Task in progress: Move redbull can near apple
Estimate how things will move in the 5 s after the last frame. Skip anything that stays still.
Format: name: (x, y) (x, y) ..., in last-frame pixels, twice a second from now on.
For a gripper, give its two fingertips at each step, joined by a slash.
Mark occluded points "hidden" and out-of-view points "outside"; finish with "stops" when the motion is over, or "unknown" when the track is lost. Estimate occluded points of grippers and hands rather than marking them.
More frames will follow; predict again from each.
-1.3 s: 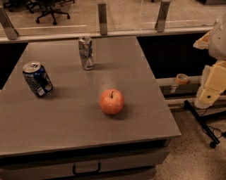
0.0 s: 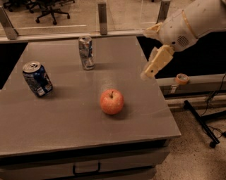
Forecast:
slim silver Red Bull can: (87, 53) (87, 53) (87, 53) (87, 53) (87, 53) (87, 53) (87, 51) (94, 53) (104, 57) (110, 65) (113, 71)
robot gripper with yellow fingers: (144, 76)/(144, 33) (132, 76)/(136, 37) (121, 76)/(127, 41) (104, 72)/(115, 39) (90, 69)/(102, 40) (86, 61)/(94, 42) (83, 56)/(90, 44) (89, 58)/(97, 45) (99, 64)/(107, 50) (105, 71)/(114, 56) (107, 78)/(117, 64)

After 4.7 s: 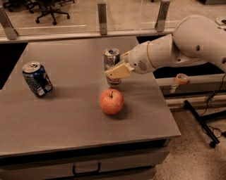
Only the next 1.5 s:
slim silver Red Bull can: (113, 67) (112, 73) (109, 76) (109, 76)
robot gripper with yellow fingers: (107, 73)/(117, 59) (106, 79)/(116, 65) (102, 83)/(113, 67) (102, 88)/(125, 52)

